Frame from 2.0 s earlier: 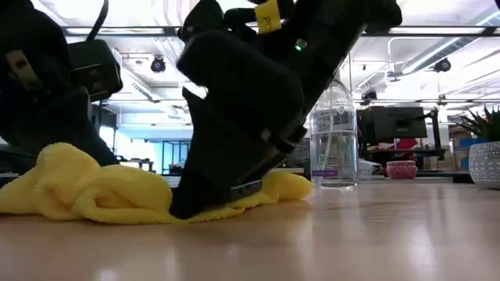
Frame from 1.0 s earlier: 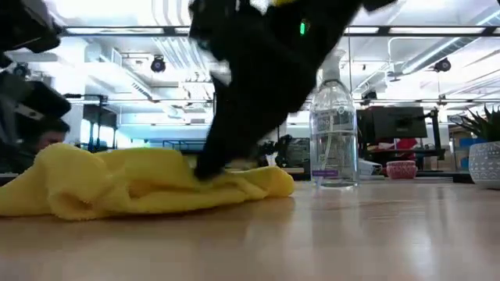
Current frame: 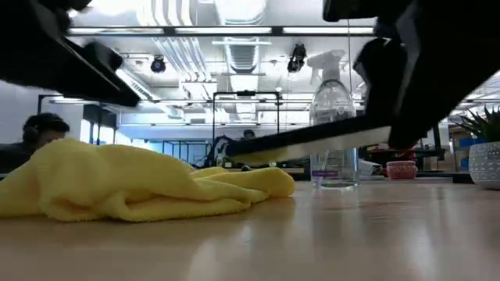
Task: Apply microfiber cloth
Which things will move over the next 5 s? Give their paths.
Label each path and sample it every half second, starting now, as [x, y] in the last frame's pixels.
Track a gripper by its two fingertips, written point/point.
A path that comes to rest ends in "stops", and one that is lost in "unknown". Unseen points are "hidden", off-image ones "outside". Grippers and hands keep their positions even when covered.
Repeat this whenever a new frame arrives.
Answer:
yellow microfiber cloth: [129, 184] [127, 176] [125, 167] [175, 156] [226, 145] [227, 149] [194, 164] [184, 175] [154, 167] [124, 160] [118, 167]
black smartphone: [314, 140] [335, 157] [355, 174] [306, 169] [256, 164] [220, 176] [194, 198] [188, 203] [188, 203] [183, 203] [154, 205]
left gripper: [133, 106]/[139, 98] [138, 134]/[145, 127] [143, 162]/[150, 156] [203, 143]/[209, 137] [263, 123]/[268, 117] [259, 129]/[264, 123] [211, 150]/[216, 145] [203, 167]/[207, 162] [172, 150]/[177, 146] [141, 133]/[146, 129] [145, 148]/[150, 144]
right gripper: [397, 147]/[369, 134] [423, 170]/[383, 153] [448, 193]/[397, 172] [387, 188]/[357, 165] [325, 184]/[317, 157] [294, 177]/[296, 154] [285, 169]/[288, 153] [248, 167]/[256, 158] [248, 177]/[250, 166] [250, 190]/[247, 175] [220, 202]/[222, 186]

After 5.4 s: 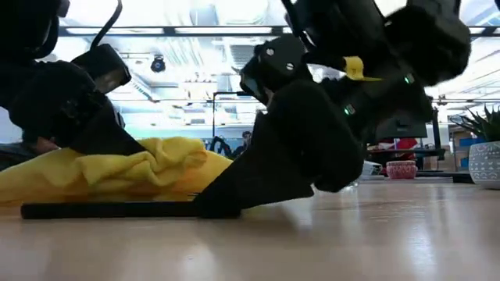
yellow microfiber cloth: [113, 173] [111, 159] [105, 145] [98, 149] [98, 151] [98, 140] [98, 129] [103, 123] [127, 142] [140, 161] [139, 169]
black smartphone: [131, 207] [114, 207] [106, 207] [102, 207] [105, 208] [103, 208] [102, 208] [104, 208] [120, 207] [131, 205] [133, 204]
left gripper: [148, 160]/[153, 156] [143, 135]/[148, 131] [136, 112]/[141, 108] [131, 121]/[136, 117] [128, 125]/[133, 121] [120, 107]/[126, 103] [113, 89]/[120, 85] [111, 77]/[119, 72] [157, 100]/[163, 96] [183, 136]/[189, 131] [177, 162]/[183, 156]
right gripper: [195, 212]/[202, 195] [183, 212]/[190, 195] [148, 180]/[160, 172] [133, 195]/[155, 189] [132, 178]/[152, 173] [127, 194]/[148, 183] [122, 211]/[143, 193] [126, 213]/[146, 195] [144, 209]/[162, 193] [155, 205]/[170, 191] [155, 205]/[170, 190]

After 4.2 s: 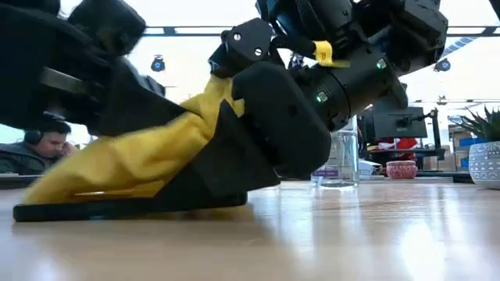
yellow microfiber cloth: [141, 156] [140, 164] [135, 169] [124, 171] [114, 173] [111, 175] [115, 177] [115, 179] [108, 176] [102, 178] [98, 176]
black smartphone: [130, 205] [132, 204] [132, 203] [131, 202] [130, 201] [131, 201] [134, 202] [136, 203] [140, 202] stops
left gripper: [187, 119]/[192, 116] [181, 146]/[186, 141] [169, 161]/[176, 155] [152, 158]/[159, 153] [134, 156]/[143, 151] [133, 157]/[142, 151] [144, 160]/[152, 154] [150, 164]/[157, 158] [121, 171]/[128, 164] [95, 175]/[104, 169] [107, 174]/[115, 168]

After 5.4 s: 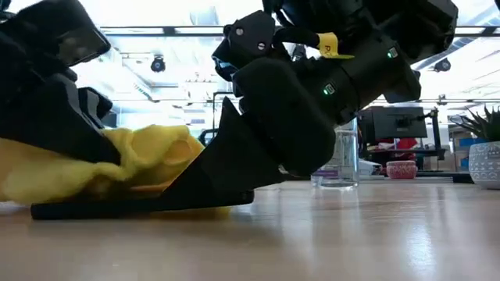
yellow microfiber cloth: [98, 169] [112, 175] [121, 180] [105, 178] [66, 175] [66, 153] [82, 156] [94, 180] stops
black smartphone: [142, 202] [146, 202] [148, 203] [148, 204] [147, 205] [184, 165] [244, 65] [277, 69] [273, 73] [269, 76] [265, 80]
left gripper: [117, 164]/[125, 156] [168, 168]/[175, 160] [195, 173]/[201, 166] [138, 174]/[145, 168] [16, 164]/[23, 158] [58, 130]/[66, 122] [133, 128]/[139, 123] [194, 91]/[181, 87] [221, 94]/[202, 90] [248, 98]/[222, 92] [261, 103]/[233, 96]
right gripper: [159, 205]/[173, 190] [163, 205]/[177, 191] [166, 207]/[180, 192] [165, 210]/[180, 194] [162, 209]/[178, 194] [206, 162]/[219, 153] [264, 67]/[275, 53] [292, 66]/[298, 53] [289, 69]/[296, 56] [285, 73]/[294, 59] [281, 77]/[291, 63]

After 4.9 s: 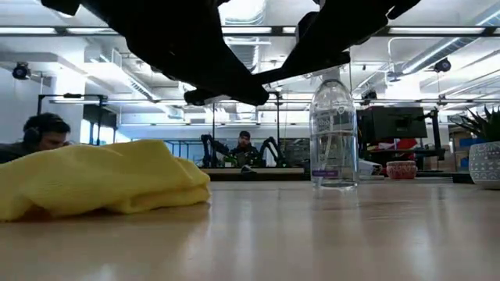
yellow microfiber cloth: [94, 180] [94, 180] [94, 180] [96, 182] [97, 183] [110, 144] [126, 94] [124, 81] [141, 97] [260, 139] [233, 145]
black smartphone: [267, 78] [256, 89] [162, 98] [122, 115] [82, 132] [88, 126] [106, 113] [124, 106] [128, 116] [129, 100] [123, 64]
left gripper: [263, 101]/[234, 94] [252, 112]/[227, 103] [144, 117]/[166, 112] [103, 133]/[126, 128] [61, 150]/[86, 144] [64, 148]/[96, 144] [77, 142]/[119, 141] [86, 132]/[133, 136] [94, 136]/[137, 140] [122, 121]/[133, 111] [120, 90]/[126, 77]
right gripper: [283, 75]/[292, 61] [276, 84]/[286, 72] [270, 56]/[280, 42] [196, 118]/[211, 107] [123, 180]/[143, 173] [119, 147]/[135, 142] [133, 90]/[142, 87] [112, 79]/[122, 79] [159, 100]/[169, 100] [276, 148]/[283, 143] [261, 180]/[268, 174]

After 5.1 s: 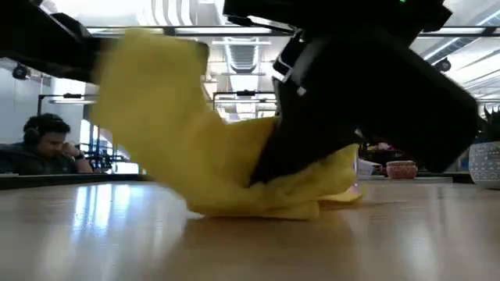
yellow microfiber cloth: [219, 144] [189, 182] [211, 152] [245, 105] [262, 68] [272, 59] [293, 39] [281, 17] [280, 40] [284, 82] [282, 127]
black smartphone: [121, 56] [108, 51] [134, 47] [170, 43] [193, 39] [194, 38] [195, 34] [206, 28] [213, 26] [191, 31] [152, 41]
left gripper: [117, 83]/[125, 70] [109, 53]/[126, 77] [140, 52]/[143, 66] [179, 57]/[164, 50] [204, 60]/[178, 39] [206, 60]/[180, 37] [207, 55]/[184, 35] [211, 52]/[192, 33] [215, 47]/[195, 29] [192, 39]/[187, 42] [152, 32]/[172, 69]
right gripper: [250, 186]/[258, 180] [237, 186]/[246, 182] [249, 134]/[258, 131] [267, 69]/[275, 67] [276, 18]/[286, 17] [275, 2]/[286, 2] outside outside [292, 11]/[302, 12] [296, 35]/[304, 29] [303, 76]/[307, 57]

